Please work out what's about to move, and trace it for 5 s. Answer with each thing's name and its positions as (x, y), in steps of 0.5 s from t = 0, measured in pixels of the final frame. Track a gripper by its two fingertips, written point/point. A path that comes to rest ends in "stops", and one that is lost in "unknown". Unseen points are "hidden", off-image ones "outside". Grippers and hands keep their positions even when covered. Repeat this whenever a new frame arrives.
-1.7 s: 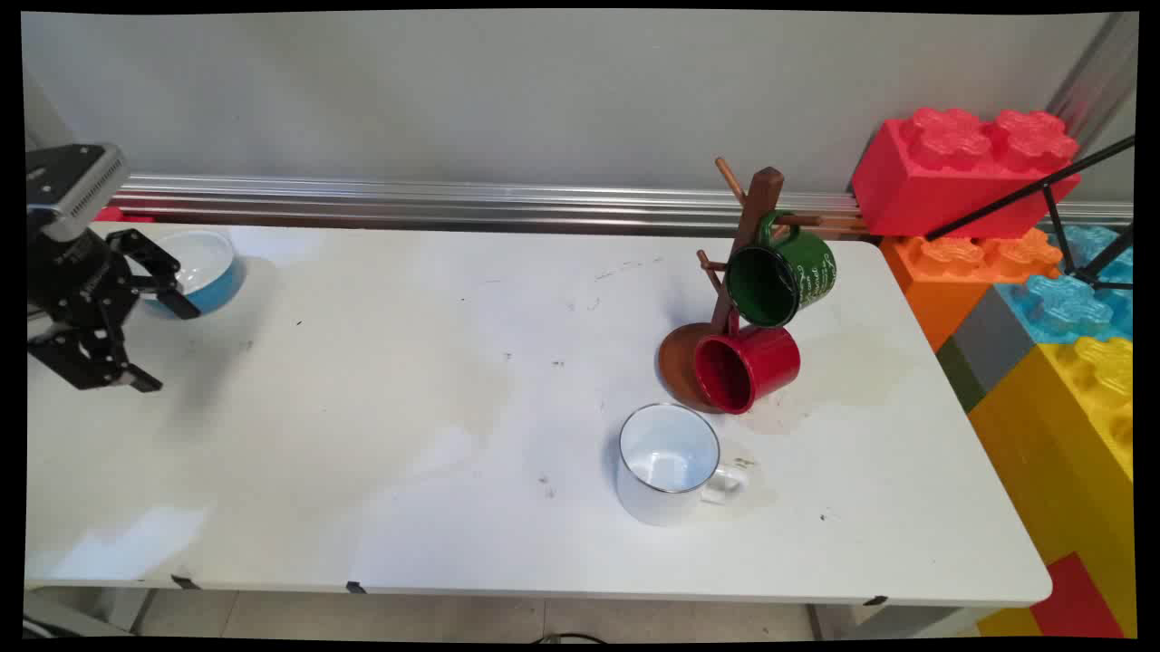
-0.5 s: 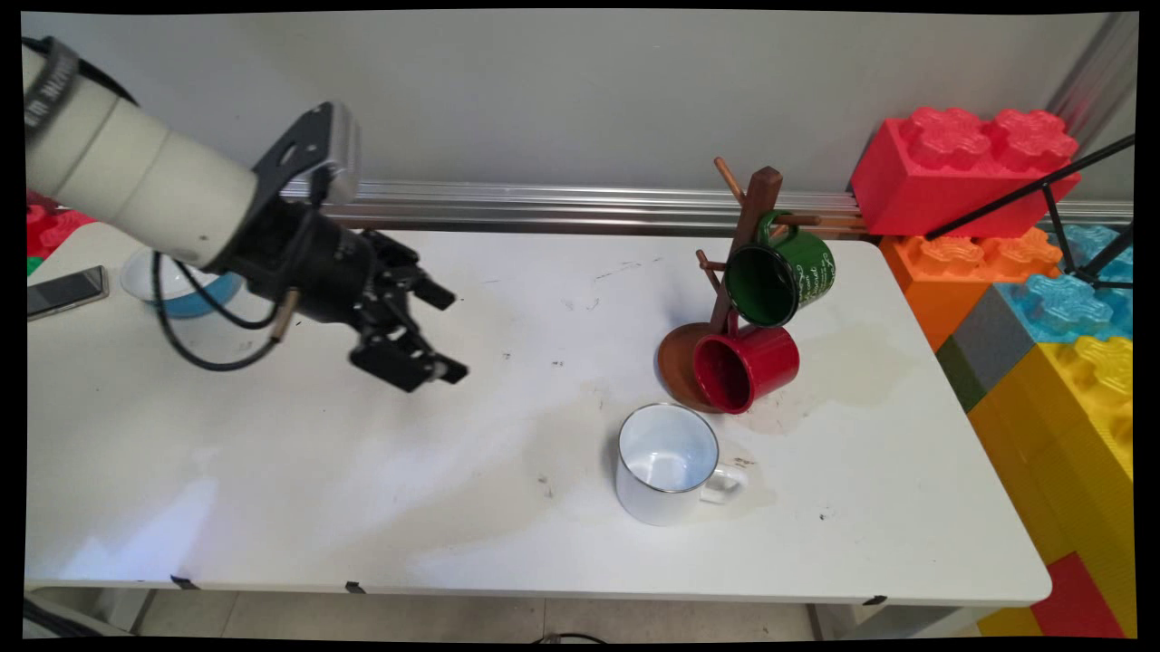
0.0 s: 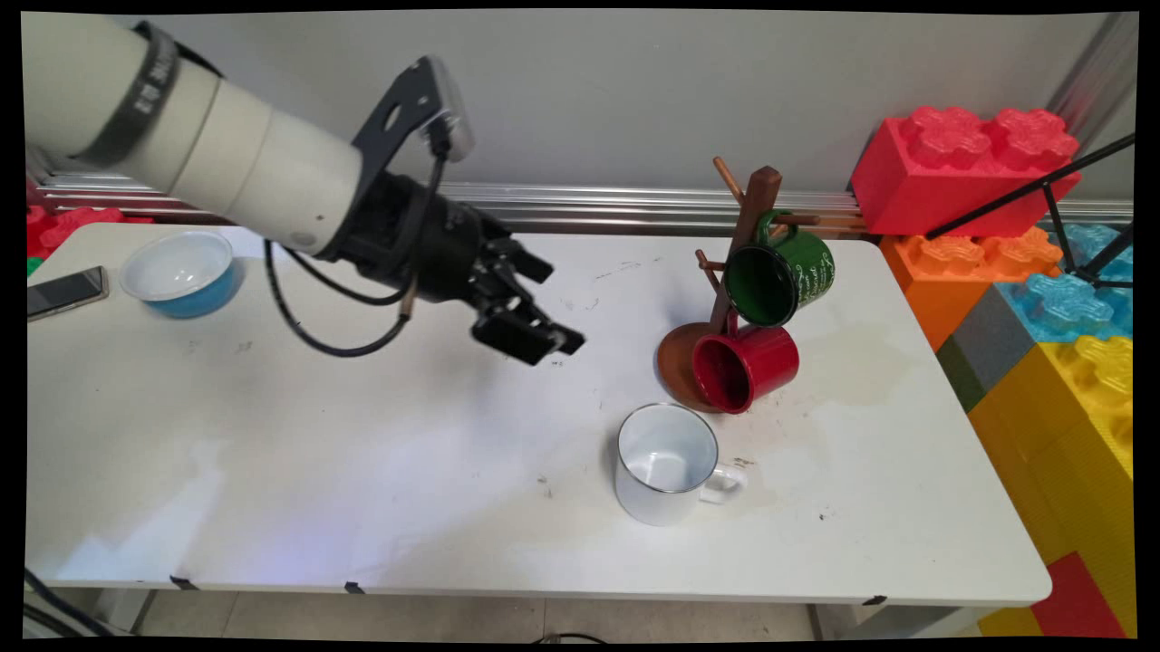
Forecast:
robot gripper: (580, 344)/(549, 273) (636, 334)/(596, 264) (684, 330)/(639, 264) (729, 328)/(679, 266) (765, 328)/(713, 266) (801, 328)/(747, 266) (817, 321)/(764, 262) (826, 313)/(775, 256) (832, 302)/(781, 249) (838, 292)/(787, 242) (849, 283)/(797, 236)

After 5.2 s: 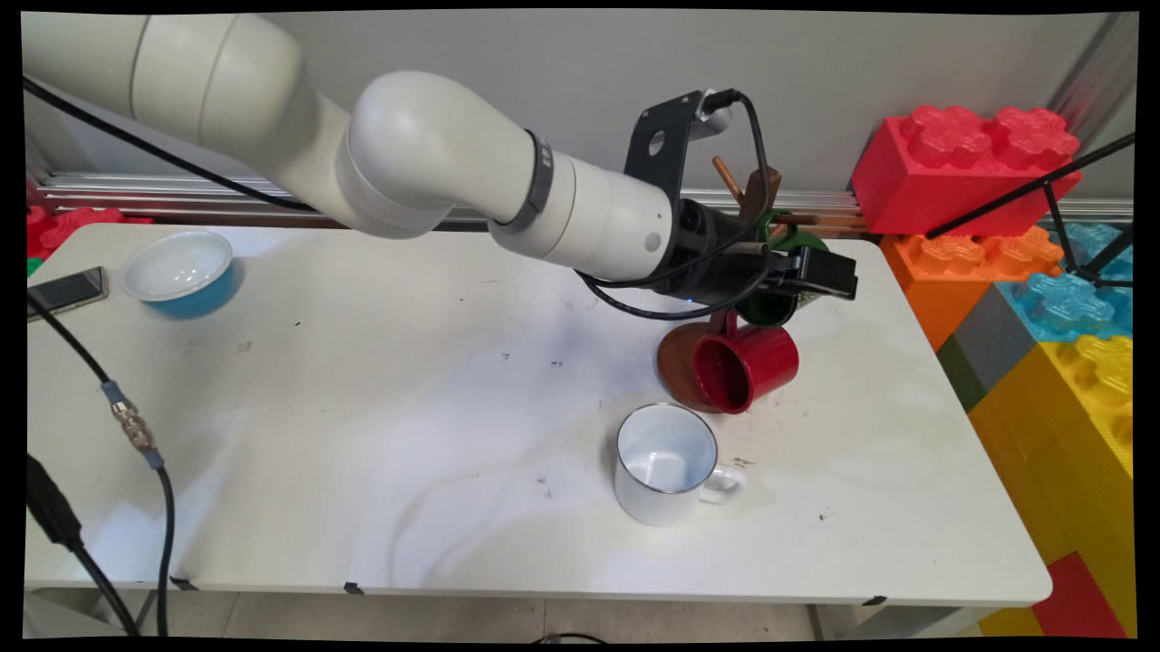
green mug with white lettering: (781, 275) (781, 275) (781, 275) (782, 275) (796, 266) (801, 261) (797, 261) (802, 263) (817, 265) (833, 270) (850, 283)
robot gripper: (854, 279)/(801, 234) (858, 275)/(805, 232) (862, 270)/(810, 231) (865, 266)/(814, 231) (841, 266)/(815, 249) (825, 266)/(812, 259) (820, 266)/(807, 259) (822, 267)/(809, 259) (836, 268)/(823, 260) (851, 273)/(838, 266) (865, 286)/(853, 279)

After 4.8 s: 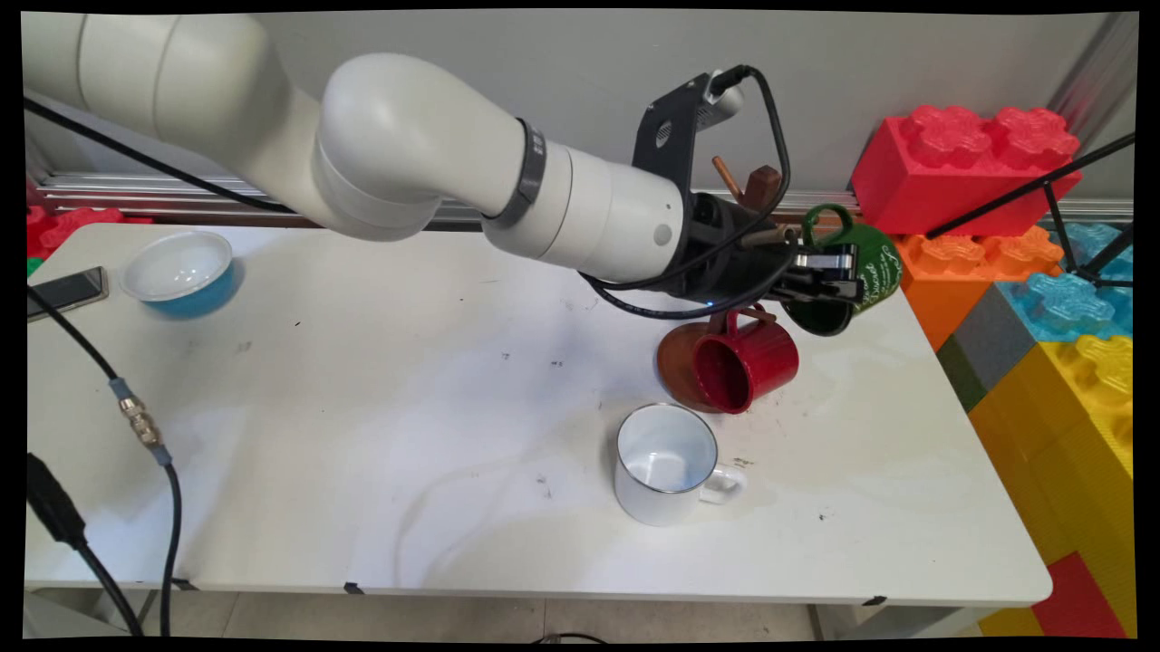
green mug with white lettering: (845, 275) (857, 294) (861, 308) (846, 302) (827, 298) (805, 315) (763, 325) (712, 330) (661, 334) (616, 319) (572, 295)
robot gripper: (861, 279)/(848, 272) (872, 297)/(859, 290) (872, 314)/(859, 306) (854, 314)/(841, 305) (831, 312)/(819, 303) (795, 326)/(788, 315) (745, 327)/(742, 317) (692, 321)/(691, 311) (638, 315)/(641, 306) (591, 300)/(597, 291) (546, 278)/(555, 270)

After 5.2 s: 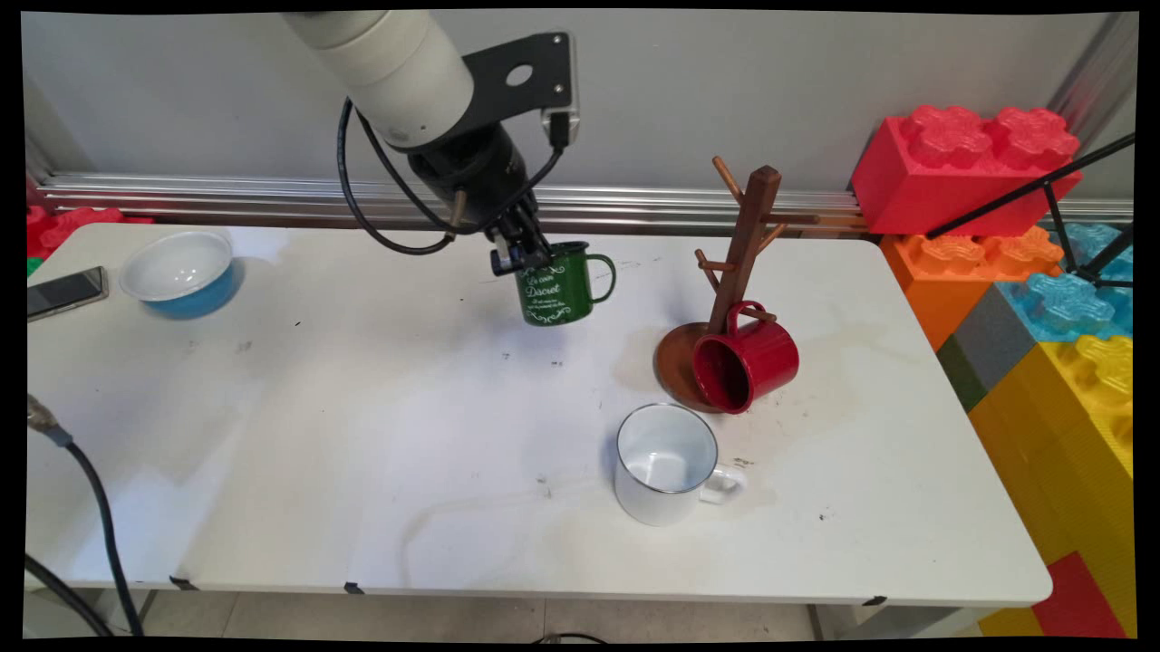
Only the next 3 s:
green mug with white lettering: (555, 284) (550, 289) (546, 294) stops
robot gripper: (529, 268)/(538, 261) (526, 275)/(535, 268) (522, 282)/(531, 274) (518, 288)/(528, 281) (520, 295)/(529, 288) (514, 308)/(534, 288) (506, 321)/(540, 284)

